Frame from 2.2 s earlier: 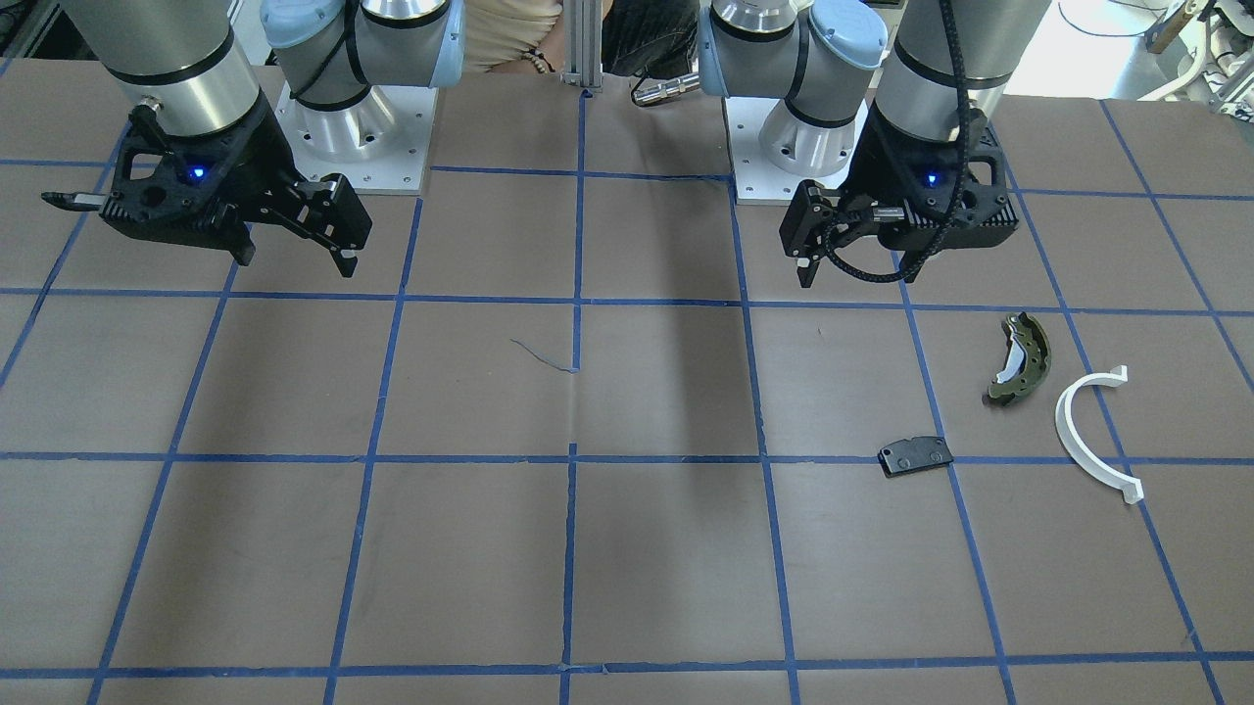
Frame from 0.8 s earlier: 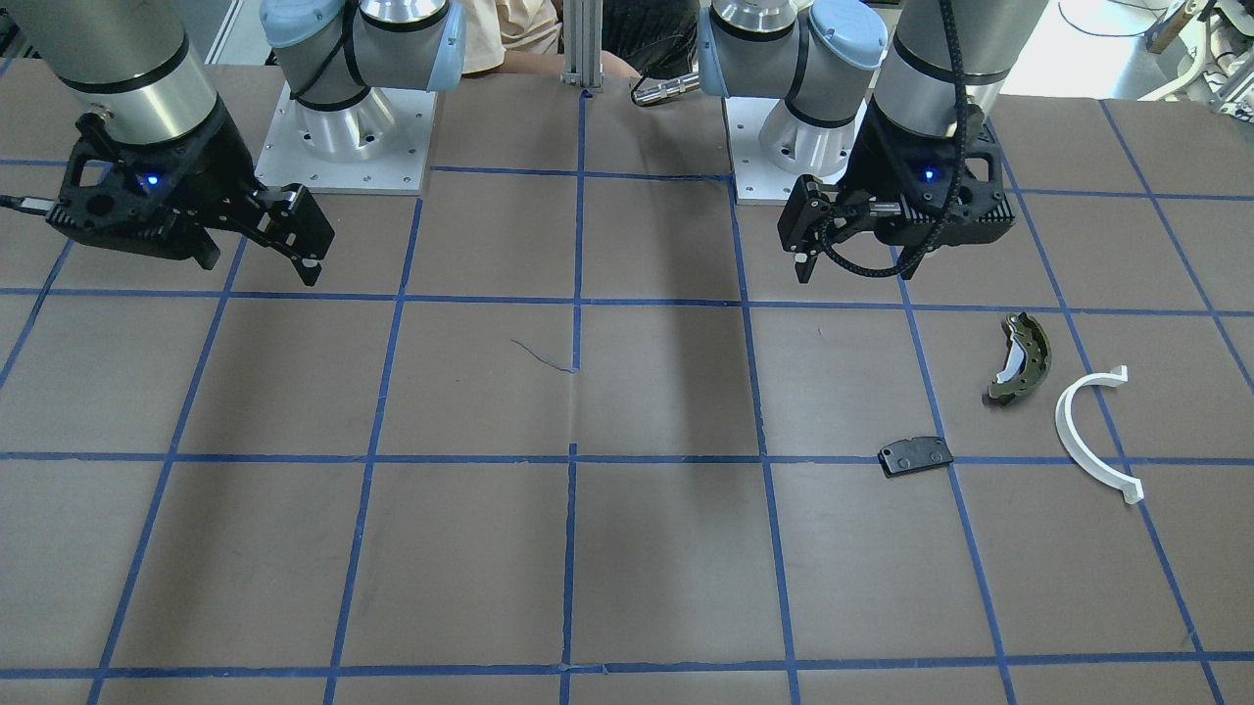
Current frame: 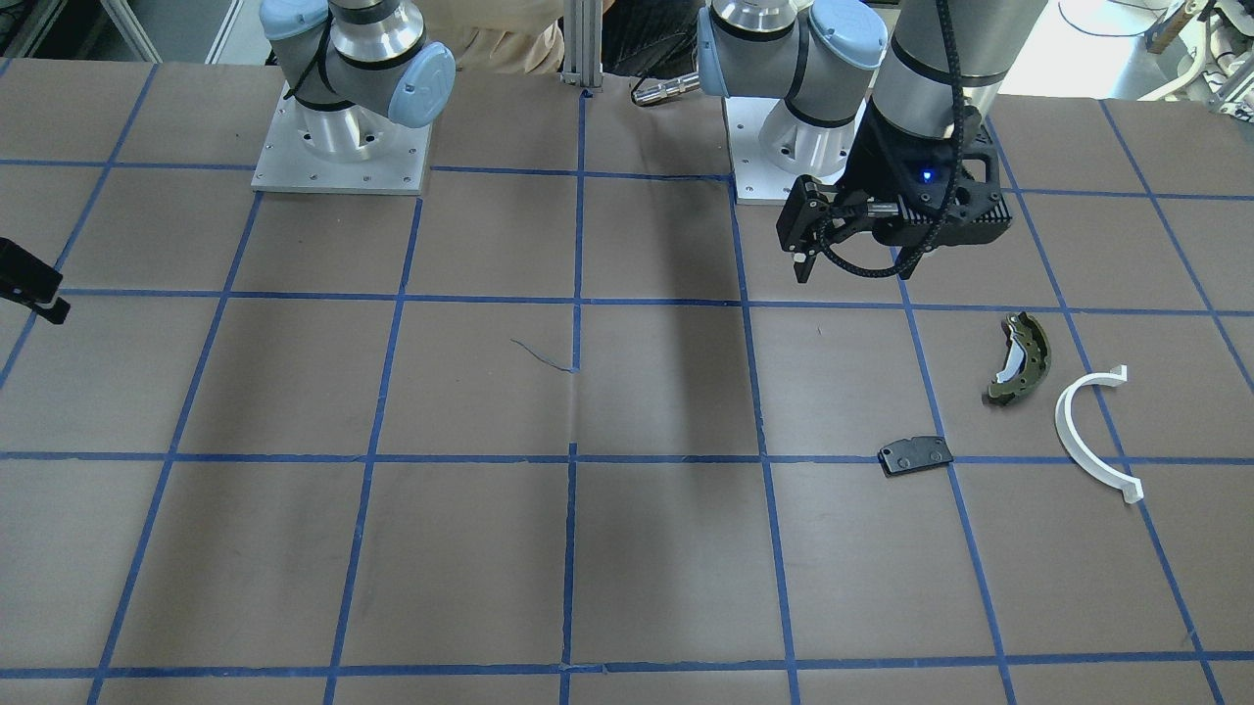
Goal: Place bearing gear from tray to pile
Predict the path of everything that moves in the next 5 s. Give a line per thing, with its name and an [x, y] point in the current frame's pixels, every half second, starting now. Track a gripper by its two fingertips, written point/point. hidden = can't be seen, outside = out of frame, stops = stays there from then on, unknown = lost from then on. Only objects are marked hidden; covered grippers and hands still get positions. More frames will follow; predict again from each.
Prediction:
robot's right gripper: [63, 316]/outside outside outside outside outside outside outside outside outside outside outside

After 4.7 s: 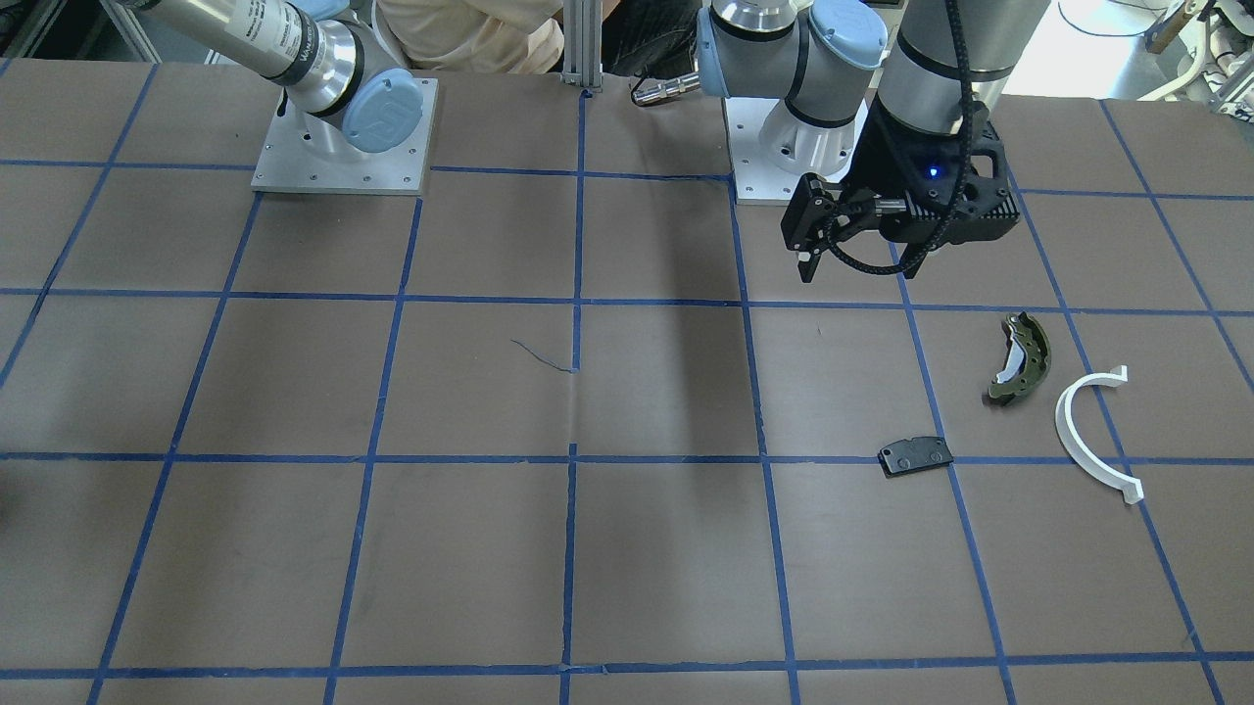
robot's left gripper: [900, 274]/[807, 278] [900, 275]/[807, 278] [899, 275]/[807, 278] [899, 275]/[807, 278] [900, 275]/[807, 278] [900, 274]/[808, 278] [900, 274]/[807, 278] [899, 275]/[807, 278] [894, 297]/[802, 300] [820, 344]/[732, 341] [710, 390]/[631, 384]
robot's right gripper: outside outside [90, 389]/[77, 387] [285, 380]/[273, 379] [470, 380]/[458, 379] [577, 391]/[566, 391] [600, 384]/[590, 383] [610, 388]/[582, 387] [589, 386]/[518, 389] [450, 389]/[369, 390] [236, 376]/[146, 380]

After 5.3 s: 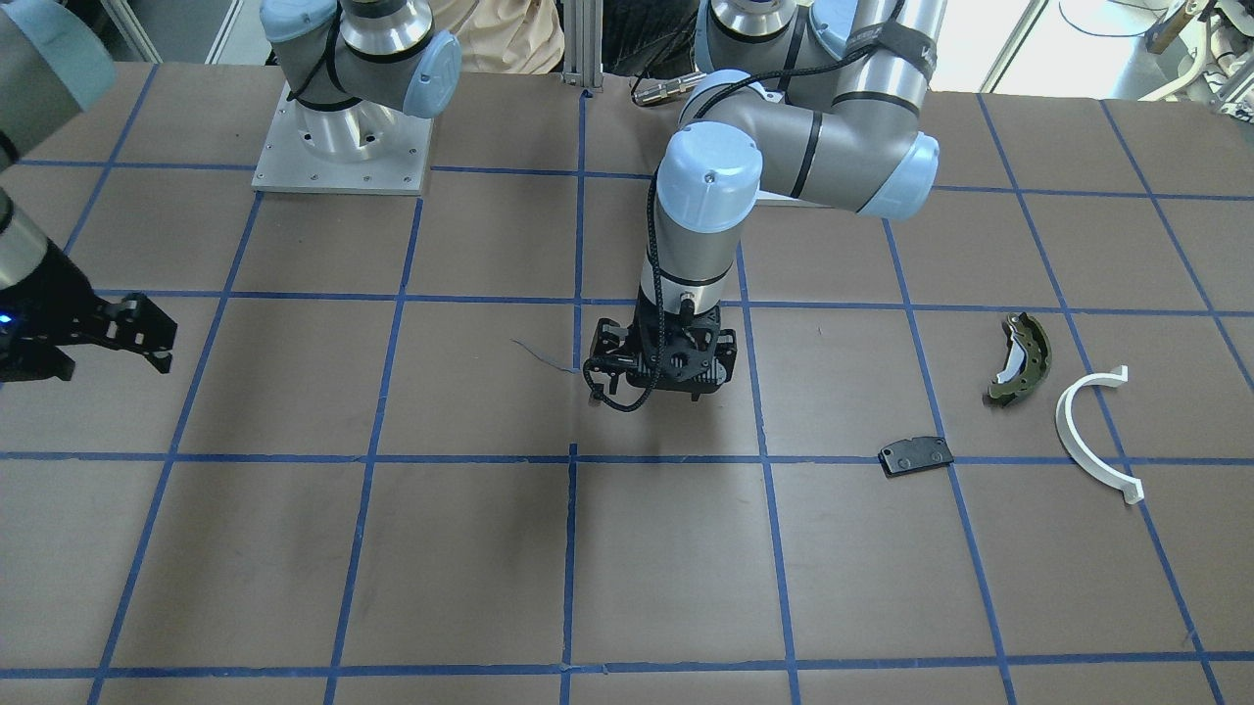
robot's left gripper: [679, 398]/[607, 391] [654, 399]/[587, 391] [634, 399]/[572, 391] [619, 401]/[579, 395] [603, 401]/[593, 399] [695, 455]/[684, 456] [864, 456]/[854, 457] [935, 409]/[924, 410] [943, 400]/[933, 398] [951, 405]/[923, 401] [978, 405]/[912, 398]
robot's right gripper: [105, 356]/[13, 364] outside outside outside outside outside outside outside outside outside outside

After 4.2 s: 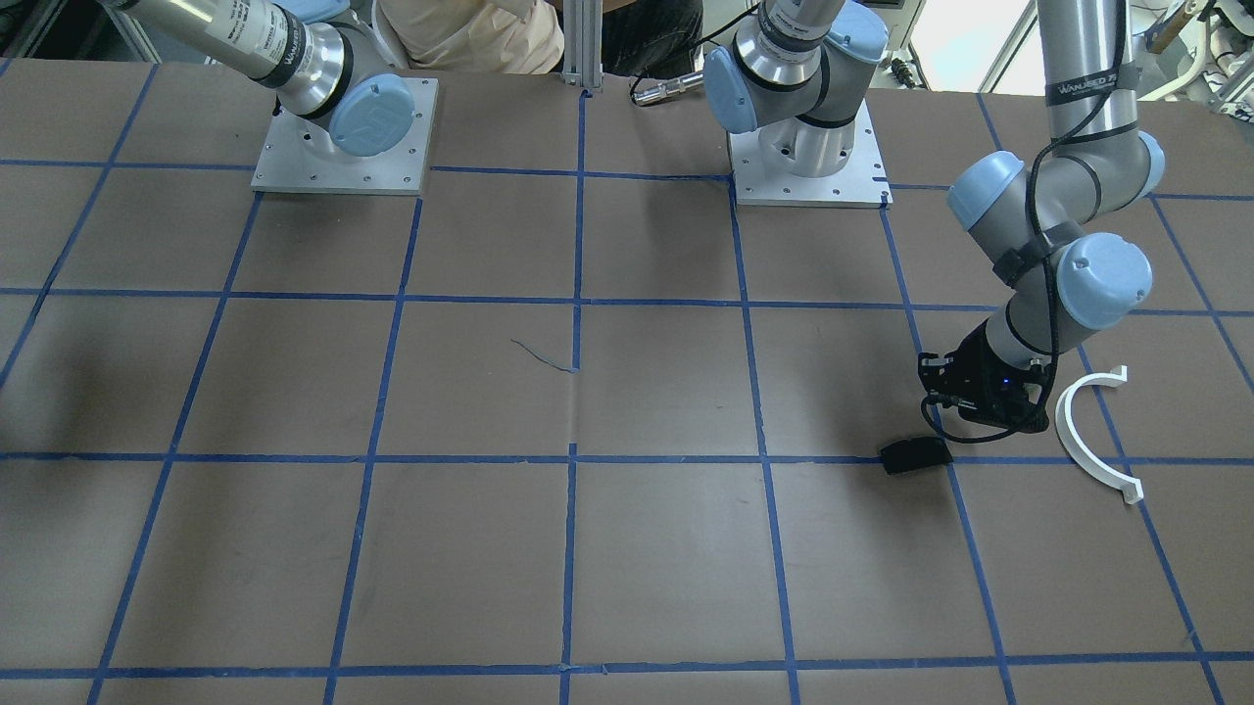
robot's left gripper: [941, 403]/[931, 400] [961, 405]/[917, 399] [981, 399]/[912, 393] [930, 348]/[844, 345] [888, 277]/[793, 274] [894, 265]/[801, 264] [908, 256]/[816, 255] [909, 255]/[817, 254] [907, 255]/[815, 254] [903, 260]/[812, 259] [799, 324]/[717, 323]
robot's right gripper: outside outside outside [36, 347]/[14, 347] [267, 341]/[246, 340] [441, 347]/[421, 345] [542, 354]/[524, 352] [619, 372]/[603, 371] [643, 373]/[616, 373] [634, 374]/[570, 372] [505, 346]/[430, 342]

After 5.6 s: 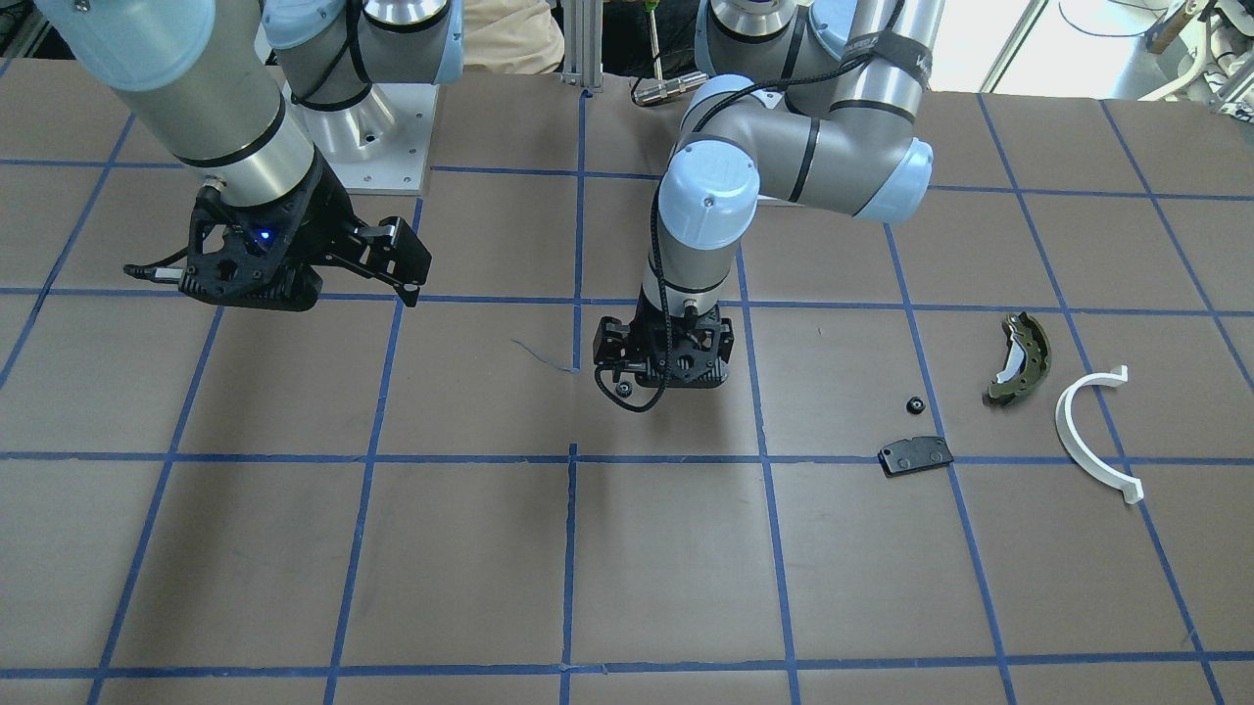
small black bearing gear: [623, 390] hidden hidden hidden hidden hidden hidden hidden hidden hidden [940, 407]
robot's left gripper: [690, 377]/[620, 376] [668, 390]/[602, 390] [663, 390]/[600, 389] [661, 390]/[601, 389] [651, 392]/[604, 391] [635, 392]/[618, 391] [704, 404]/[687, 405] [861, 393]/[844, 394] [939, 392]/[923, 392] [952, 402]/[935, 401] [960, 400]/[925, 399]
robot's right gripper: [412, 299]/[324, 293] [349, 302]/[257, 301] [325, 267]/[232, 261] [331, 244]/[239, 236] stops

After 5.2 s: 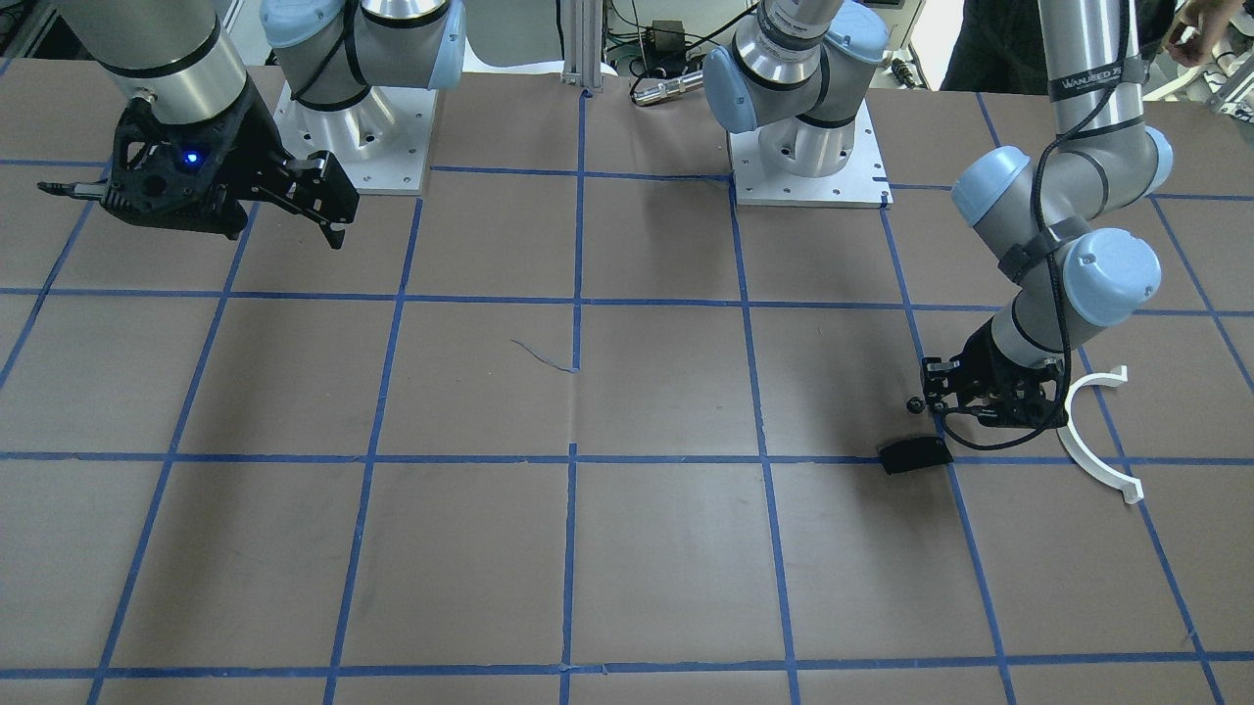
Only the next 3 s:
robot's left gripper: [971, 399]/[920, 398] [976, 394]/[909, 393] [945, 322]/[860, 320] [873, 265]/[780, 261] [870, 270]/[776, 269] [872, 257]/[779, 259] [872, 255]/[779, 256]

